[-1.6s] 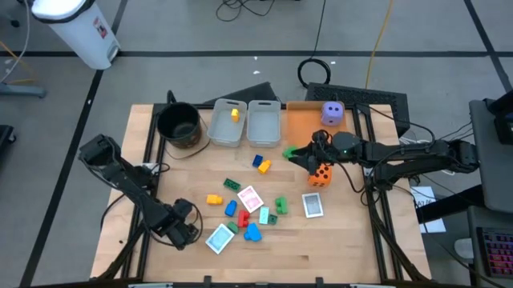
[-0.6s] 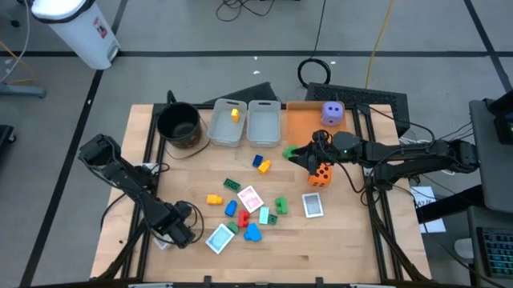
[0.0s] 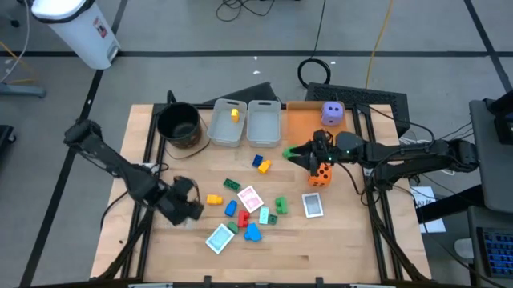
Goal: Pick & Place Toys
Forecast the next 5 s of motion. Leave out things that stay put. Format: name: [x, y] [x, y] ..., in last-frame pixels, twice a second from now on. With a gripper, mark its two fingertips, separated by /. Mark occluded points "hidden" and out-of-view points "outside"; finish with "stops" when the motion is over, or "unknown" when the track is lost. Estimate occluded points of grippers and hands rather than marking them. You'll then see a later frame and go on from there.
grey card box with white border: [185, 219] [213, 183] [241, 146] [250, 136] [253, 131] [255, 128] [257, 127] [272, 114] [301, 106] [293, 114] [275, 114]
robot's left gripper: [191, 202]/[202, 208] [223, 157]/[229, 157] [247, 129]/[249, 127] [255, 124]/[254, 120] [256, 120]/[255, 116] [257, 120]/[256, 116] [257, 118]/[255, 115] [252, 105]/[248, 102] [254, 111]/[252, 111] [256, 117]/[255, 121] [256, 101]/[258, 110]
robot's right gripper: [287, 158]/[289, 151] [280, 160]/[283, 146] [258, 154]/[263, 138] [254, 148]/[262, 134] [256, 139]/[263, 129] [259, 135]/[262, 131] [262, 137]/[265, 133] [284, 122]/[287, 119] [315, 112]/[316, 109] [304, 116]/[303, 114] [285, 114]/[285, 113]

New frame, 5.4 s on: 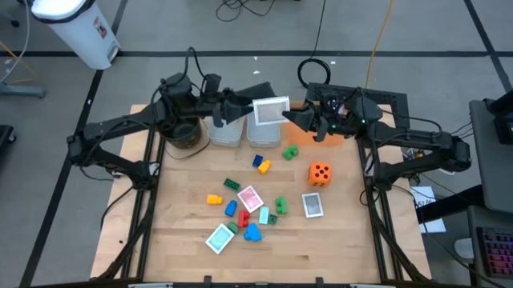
grey card box with white border: [271, 110] [275, 101] [272, 108] [269, 116] [265, 123] [265, 122] [267, 119] [270, 114] stops
robot's left gripper: [256, 102]/[255, 111] [257, 104]/[255, 114] [262, 110]/[263, 118] [266, 114]/[266, 122] [265, 116]/[266, 121] [265, 118]/[266, 122] [264, 117]/[264, 121] [264, 115]/[264, 118] [263, 113]/[263, 116] stops
robot's right gripper: [282, 110]/[282, 108] [286, 104]/[285, 103] [277, 119]/[277, 118] [276, 123]/[276, 121] [276, 123]/[276, 121] [276, 122]/[276, 121] [278, 120]/[278, 119] [281, 116]/[281, 114] [283, 112]/[282, 110] stops

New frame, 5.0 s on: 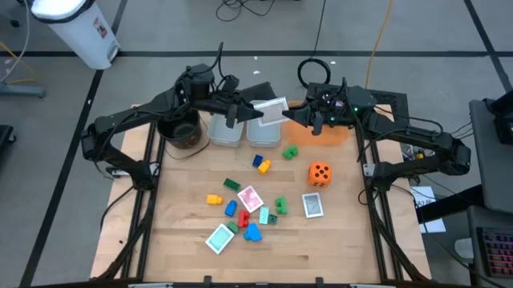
robot's left gripper: [263, 111]/[263, 114] [263, 112]/[263, 114] [263, 112]/[263, 114] [262, 108]/[262, 110] [254, 106]/[255, 108] [253, 105]/[255, 107] [259, 104]/[261, 105] [260, 109]/[262, 110] [263, 109]/[266, 110] stops
robot's right gripper: [283, 112]/[283, 110] [283, 112]/[282, 110] [283, 112]/[282, 108] [299, 96]/[298, 91] [307, 99]/[307, 95] [304, 108]/[306, 104] [304, 112]/[306, 108] [304, 112]/[306, 109] [301, 119]/[304, 116] stops

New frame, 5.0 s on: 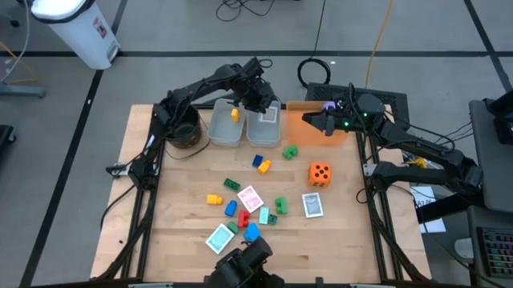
robot's left gripper: [262, 113]/[265, 113] [266, 113]/[269, 113] [265, 112]/[268, 111] [267, 115]/[270, 115] [265, 114]/[268, 114] [264, 114]/[269, 113] [263, 111]/[272, 110] [264, 95]/[270, 95] [257, 61]/[262, 64] [278, 90]/[281, 93] [248, 120]/[249, 123]
robot's right gripper: [302, 117]/[303, 115] [302, 117]/[303, 115] [302, 117]/[303, 115] [302, 117]/[303, 115] [302, 118]/[303, 115] [302, 118]/[303, 115] [302, 118]/[303, 115] [302, 118]/[303, 115] [302, 118]/[303, 116] [300, 124]/[301, 121] [297, 136]/[298, 134]

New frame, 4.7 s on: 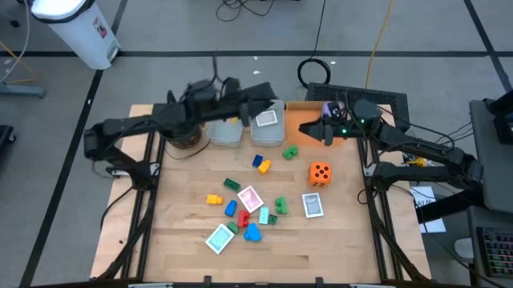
yellow toy block: [214, 199] [214, 199] [214, 199] [214, 199] [214, 199] hidden hidden hidden hidden hidden [225, 178]
robot's left gripper: [270, 101]/[272, 104] [239, 140]/[240, 144] [221, 186]/[224, 188] [212, 191]/[216, 197] [215, 195]/[217, 202] [198, 193]/[201, 207] [204, 194]/[205, 208] [210, 191]/[211, 204] [211, 192]/[211, 203] [212, 194]/[214, 201] [221, 175]/[224, 180]
robot's right gripper: [299, 129]/[299, 126] [297, 140]/[298, 138] [302, 155]/[297, 151] [293, 151]/[291, 142] [282, 166]/[281, 156] stops

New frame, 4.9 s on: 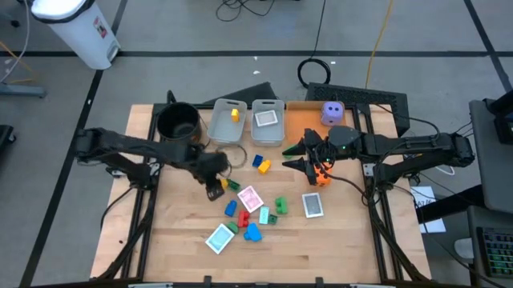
yellow toy block: [221, 182] [240, 163] [259, 143] [264, 140] [265, 140] [265, 141] [266, 141] [266, 142] [267, 145] [267, 152] [269, 156]
robot's left gripper: [218, 182]/[220, 188] [234, 146]/[237, 150] [259, 136]/[260, 141] [264, 141]/[265, 146] [264, 141]/[265, 146] [265, 141]/[266, 146] [265, 141]/[266, 146] [265, 139]/[266, 145] [265, 135]/[266, 141] [261, 121]/[263, 130] [264, 133]/[265, 141]
robot's right gripper: [282, 163]/[283, 154] [280, 157]/[280, 149] [274, 158]/[272, 150] [272, 156]/[271, 149] [268, 149]/[267, 143] [265, 148]/[264, 143] [265, 147]/[264, 142] [266, 149]/[264, 145] [266, 152]/[265, 147] [268, 159]/[266, 155] [269, 162]/[268, 157]

